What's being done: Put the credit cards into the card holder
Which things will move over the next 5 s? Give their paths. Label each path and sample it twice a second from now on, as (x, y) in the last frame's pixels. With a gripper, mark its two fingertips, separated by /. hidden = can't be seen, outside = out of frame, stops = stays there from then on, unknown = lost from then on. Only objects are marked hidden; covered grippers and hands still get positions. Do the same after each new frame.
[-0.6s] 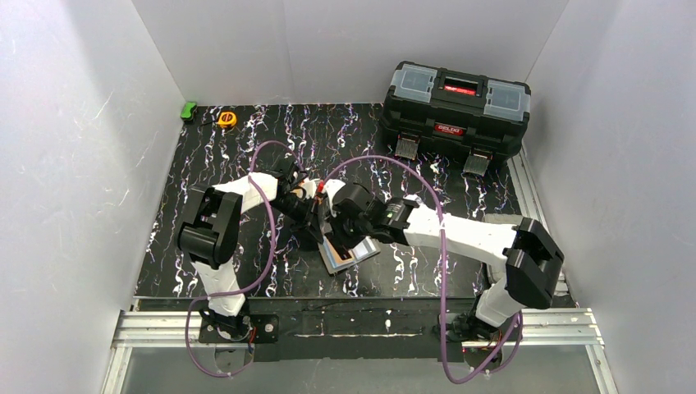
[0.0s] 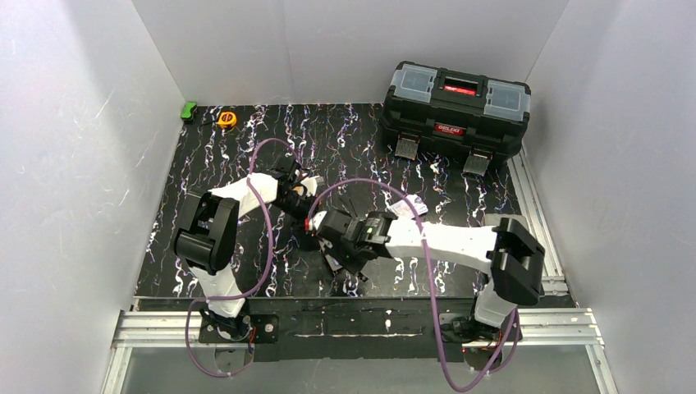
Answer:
black credit card: hidden hidden hidden (365, 220) (365, 220) hidden (359, 228) (350, 235) (349, 238) (353, 241) (352, 245)
robot's right gripper: (350, 268)/(350, 268) (355, 272)/(355, 272) (352, 272)/(352, 272) (351, 263)/(351, 263) (360, 251)/(360, 251) (366, 241)/(366, 241) (351, 229)/(351, 229) (346, 235)/(346, 235) (353, 233)/(353, 233) stops

